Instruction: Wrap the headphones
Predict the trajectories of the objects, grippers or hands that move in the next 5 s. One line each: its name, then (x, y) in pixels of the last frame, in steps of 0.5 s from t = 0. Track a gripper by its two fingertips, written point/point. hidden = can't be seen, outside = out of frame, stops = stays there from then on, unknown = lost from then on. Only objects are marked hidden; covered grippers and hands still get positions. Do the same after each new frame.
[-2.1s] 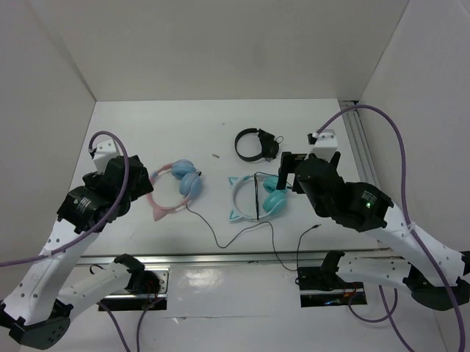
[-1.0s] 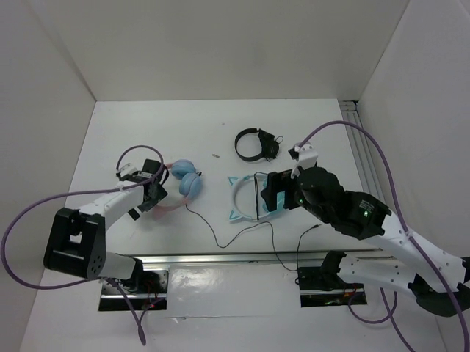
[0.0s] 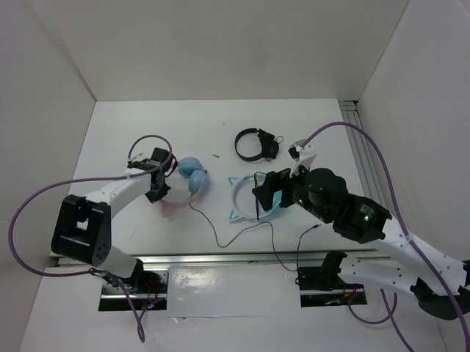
pink and blue cat-ear headphones with cable: (183, 186) (182, 170) (173, 150) (164, 131) (170, 134) (174, 143) (176, 157) (186, 178) (226, 206) (222, 205) (217, 206)
robot's left gripper: (157, 198)/(158, 198) (132, 134)/(133, 133) (123, 128)/(124, 128) (126, 135)/(126, 135) (133, 138)/(133, 138) (139, 145)/(140, 144) (138, 163)/(139, 163) (155, 172)/(156, 172) (201, 190)/(202, 190) (193, 188)/(194, 189) (189, 187)/(190, 187)
robot's right gripper: (254, 189)/(278, 178) (235, 185)/(256, 164) (217, 171)/(235, 151) (208, 168)/(221, 150) (203, 171)/(210, 161) (212, 161)/(212, 161) (239, 132)/(239, 132) (246, 146)/(246, 146) (242, 159)/(242, 159) (235, 165)/(235, 165) (213, 175)/(214, 172)

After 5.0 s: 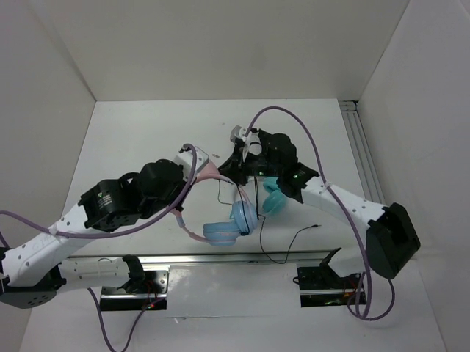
pink and blue cat-ear headphones with cable: (217, 206) (216, 200) (204, 175) (188, 136) (187, 134) (187, 156) (196, 183) (213, 197) (203, 207) (187, 186) (195, 158)
robot's left gripper: (189, 187)/(190, 187) (183, 178)/(184, 178) (164, 163)/(165, 164) (141, 144)/(142, 143) (138, 127)/(139, 126) (151, 151)/(152, 151) (163, 183)/(164, 183) (182, 190)/(183, 190) (176, 196)/(177, 196) (152, 177)/(153, 177) (157, 152)/(158, 152)
robot's right gripper: (213, 175)/(214, 172) (196, 185)/(197, 179) (192, 190)/(192, 189) (193, 205)/(193, 205) (192, 209)/(192, 209) (191, 199)/(191, 199) (218, 171)/(218, 171) (232, 161)/(232, 161) (212, 165)/(212, 165) (187, 184)/(187, 183) (181, 193)/(181, 193)

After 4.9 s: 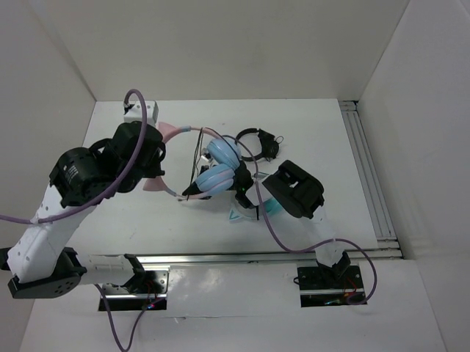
pink and blue cat-ear headphones with cable: (194, 161) (197, 148) (196, 143) (195, 143) (189, 140) (174, 129) (162, 118) (165, 132) (169, 148) (176, 160) (184, 172)
robot's left gripper: (157, 158)/(158, 158) (159, 145)/(160, 145) (159, 143)/(159, 143) (157, 144)/(158, 144) (153, 141)/(154, 141) (145, 139)/(146, 139) (124, 126)/(125, 125) (130, 139)/(131, 139) (138, 159)/(138, 158) (140, 161)/(141, 161) (143, 165)/(144, 165)
robot's right gripper: (182, 194)/(182, 194) (183, 196)/(183, 195) (185, 200)/(186, 199) (187, 204)/(188, 201) (187, 205)/(189, 202) (187, 204)/(188, 203) (183, 208)/(184, 208) (184, 219)/(185, 218) (171, 224)/(172, 223) (180, 218)/(180, 216) (201, 187)/(201, 186)

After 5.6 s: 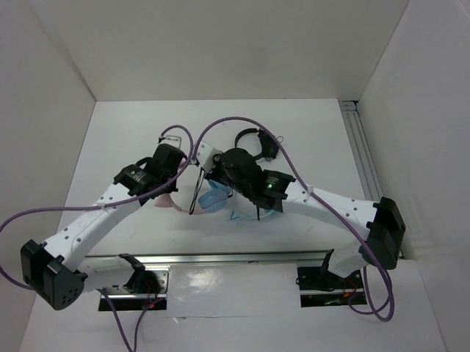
pink and blue cat-ear headphones with cable: (195, 188) (198, 187) (201, 187) (205, 195) (202, 207) (196, 202) (198, 198) (202, 180) (197, 175) (192, 166) (192, 156)
robot's left gripper: (167, 182)/(168, 182) (161, 182)/(162, 182) (172, 182)/(173, 182) (178, 184)/(179, 185) (176, 195)/(176, 195) (169, 193)/(170, 193) (173, 186)/(174, 186) (175, 169)/(176, 170) (170, 169)/(170, 169) (163, 162)/(163, 162) (164, 158)/(165, 158)
robot's right gripper: (214, 162)/(215, 161) (218, 158)/(219, 157) (223, 155)/(224, 153) (223, 156)/(226, 152) (237, 141)/(244, 133) (239, 140)/(248, 131) (235, 142)/(247, 132) (231, 145)/(245, 133) (240, 134)/(261, 124) stops

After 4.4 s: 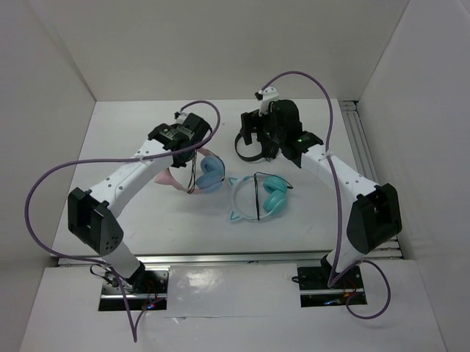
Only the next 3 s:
pink and blue cat-ear headphones with cable: (192, 169) (192, 159) (197, 148) (202, 143) stops
robot's left gripper: (164, 161)/(165, 161) (162, 163)/(163, 163) (175, 150)/(175, 150) (176, 142)/(180, 142) (164, 134)/(186, 132) (122, 148)/(148, 145) (98, 187)/(126, 194)
robot's right gripper: (241, 131)/(263, 122) (240, 131)/(261, 122) (243, 127)/(266, 119) (236, 134)/(259, 123) (238, 137)/(264, 127) (286, 141)/(314, 134) (316, 172)/(343, 165)

